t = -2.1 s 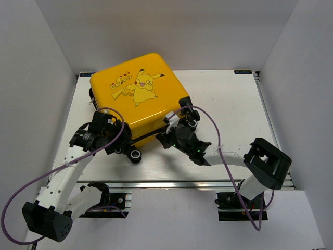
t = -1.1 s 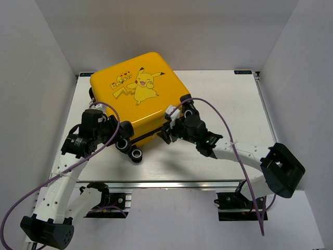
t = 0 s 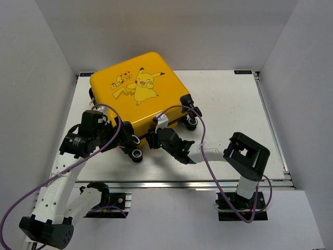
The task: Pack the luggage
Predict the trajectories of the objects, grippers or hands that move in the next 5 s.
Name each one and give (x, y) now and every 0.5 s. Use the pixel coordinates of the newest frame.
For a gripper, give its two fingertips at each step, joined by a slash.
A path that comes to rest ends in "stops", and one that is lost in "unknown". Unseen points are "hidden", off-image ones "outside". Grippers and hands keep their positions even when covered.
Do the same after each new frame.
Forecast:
yellow Pikachu suitcase: (142, 102) (142, 102) (142, 102) (142, 102) (143, 102) (144, 101) (147, 98) (149, 97) (147, 92) (158, 93) (157, 90)
robot's left gripper: (117, 145)/(133, 138) (118, 148)/(134, 141) (121, 148)/(136, 141) (123, 148)/(139, 140) (127, 144)/(138, 138) (127, 141)/(137, 135) (132, 135)/(142, 129) (134, 136)/(143, 130) (138, 129)/(146, 121) (135, 130)/(142, 123) (137, 127)/(145, 120)
robot's right gripper: (146, 137)/(152, 134) (151, 136)/(151, 136) (151, 136)/(151, 136) (151, 136)/(151, 136) (155, 135)/(155, 135) (184, 120)/(184, 120) (189, 115)/(189, 115) (199, 111)/(199, 111) (197, 98)/(197, 98) (210, 103)/(210, 103) (203, 85)/(203, 85)

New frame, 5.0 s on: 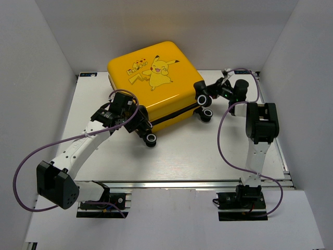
yellow Pikachu suitcase: (157, 90) (158, 93) (162, 98) (156, 100) (146, 101) (144, 101) (144, 101) (143, 101) (142, 101) (138, 101) (147, 104)
robot's left gripper: (137, 127)/(145, 120) (128, 129)/(138, 122) (125, 125)/(143, 125) (121, 118)/(141, 122) (145, 125)/(163, 129) (153, 136)/(168, 144) (148, 145)/(158, 149) (146, 144)/(157, 146) (142, 150)/(153, 149) (126, 147)/(145, 139) (111, 108)/(126, 94)
robot's right gripper: (205, 87)/(205, 87) (197, 87)/(197, 87) (202, 111)/(202, 111) (194, 117)/(194, 117) (177, 127)/(177, 127) (174, 127)/(174, 127) (176, 126)/(176, 126) (188, 109)/(188, 109) (195, 81)/(195, 81) (192, 87)/(192, 87) (203, 98)/(203, 98)

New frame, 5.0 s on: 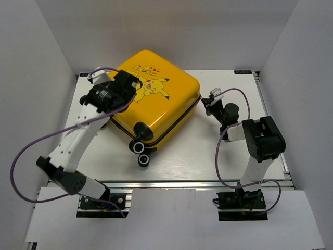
yellow Pikachu suitcase: (147, 104) (152, 105) (152, 105) (152, 101) (155, 96) (155, 95) (155, 103) (161, 108) (162, 109) stops
robot's left gripper: (111, 108)/(126, 94) (87, 107)/(95, 90) (94, 101)/(98, 84) (100, 87)/(101, 76) (101, 74)/(106, 65) (101, 65)/(108, 58) (121, 60)/(130, 56) (131, 60)/(140, 58) (130, 62)/(144, 58) (101, 93)/(116, 82) (97, 128)/(107, 112)
robot's right gripper: (203, 98)/(203, 98) (208, 105)/(208, 105) (209, 106)/(209, 106) (208, 106)/(208, 106) (203, 89)/(203, 89) (194, 78)/(194, 78) (196, 115)/(196, 115) (214, 95)/(214, 95) (213, 94)/(213, 94) (214, 100)/(214, 100) (213, 101)/(213, 101)

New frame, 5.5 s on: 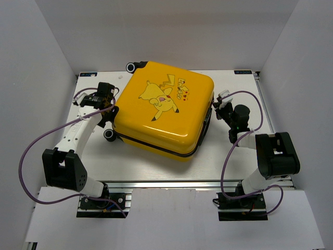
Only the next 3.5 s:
yellow Pikachu suitcase: (162, 110) (162, 107) (159, 100) (156, 94) (154, 99) (152, 93) (151, 97) (151, 98)
robot's left gripper: (103, 123)/(108, 113) (103, 114)/(108, 105) (102, 95)/(108, 88) (98, 89)/(106, 82) (98, 79)/(106, 75) (95, 77)/(103, 73) (79, 92)/(94, 79) (58, 119)/(73, 101)
robot's right gripper: (213, 103)/(213, 103) (216, 94)/(216, 94) (205, 83)/(205, 83) (199, 76)/(199, 76) (202, 92)/(202, 92) (199, 82)/(199, 82) (211, 77)/(225, 71) (237, 77)/(255, 80)

